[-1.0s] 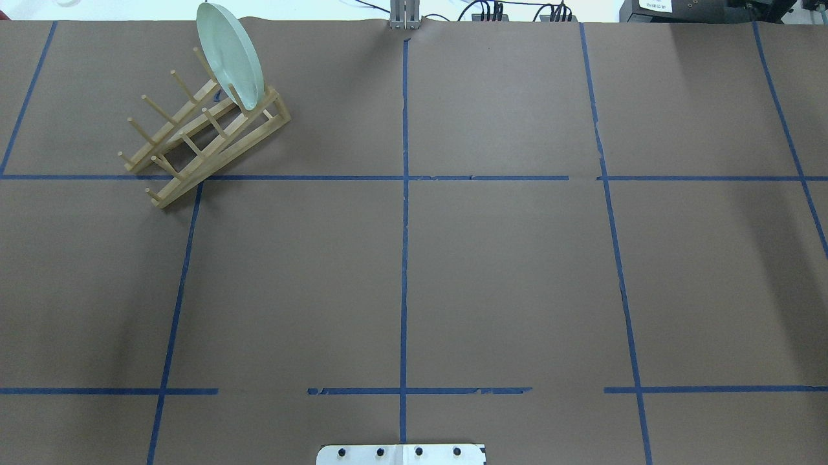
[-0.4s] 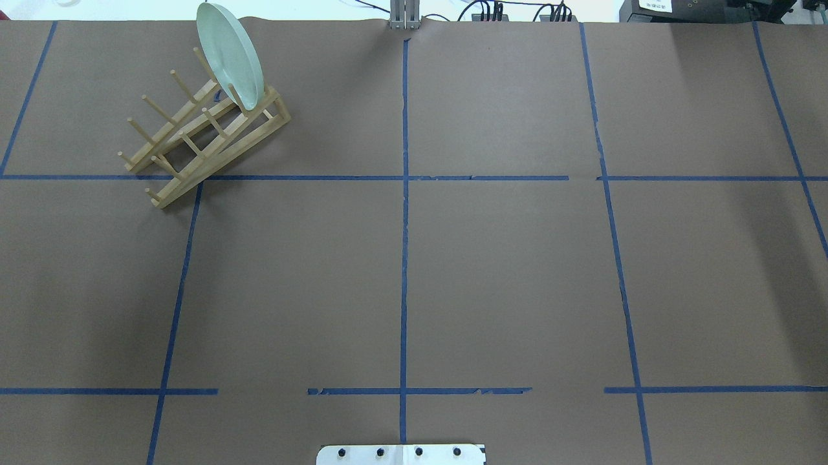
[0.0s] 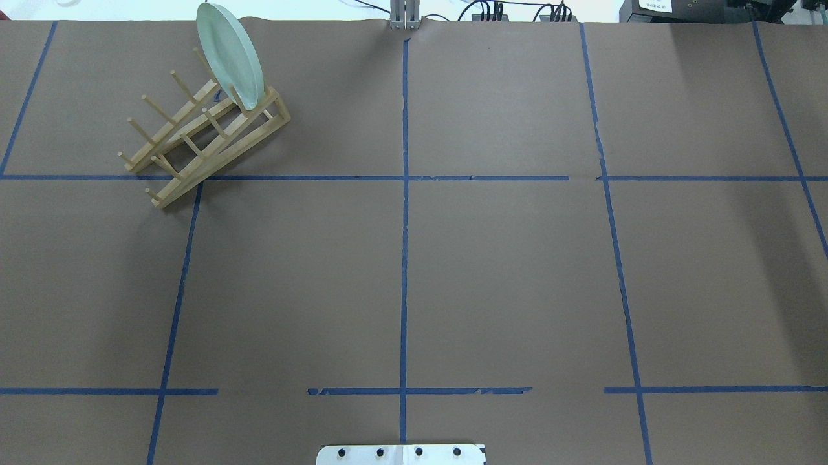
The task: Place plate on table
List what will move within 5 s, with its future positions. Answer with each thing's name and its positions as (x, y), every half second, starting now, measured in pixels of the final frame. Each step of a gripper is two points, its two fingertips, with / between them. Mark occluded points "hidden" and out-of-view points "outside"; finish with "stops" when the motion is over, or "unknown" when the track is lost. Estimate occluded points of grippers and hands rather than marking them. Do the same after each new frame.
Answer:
pale green plate: (230, 56) (230, 56) (230, 56) (230, 56) (230, 56) (232, 57) (234, 63) (221, 38) (181, 3) (174, 6) (217, 43)
robot's left gripper: outside outside (87, 55)/(116, 26) (201, 49)/(222, 7) (233, 52)/(254, 14) (245, 46)/(257, 25) (250, 35)/(251, 33) (229, 3)/(230, 1) outside outside outside

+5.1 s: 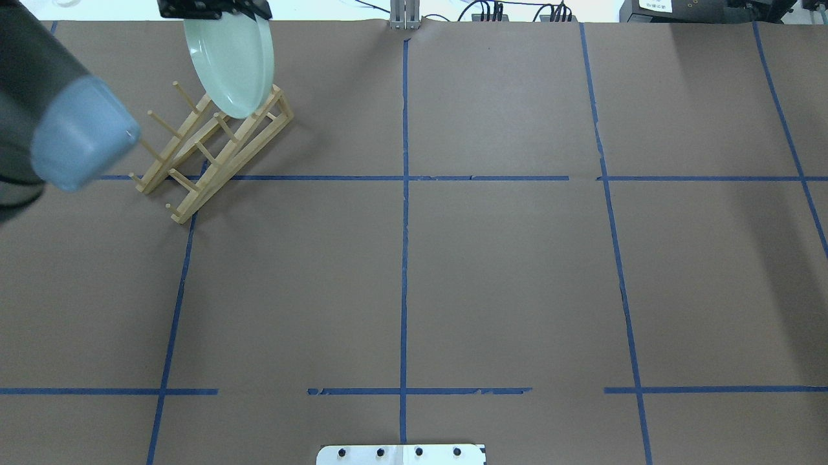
pale green plate: (229, 53) (261, 144) (269, 206) (274, 242) (279, 257) stops
robot's left gripper: (262, 11)/(265, 9) (316, 176)/(319, 177) (315, 250)/(317, 251) (310, 285)/(314, 288) (307, 265)/(340, 289) (275, 157)/(331, 179) (139, 50)/(201, 68) outside outside outside outside

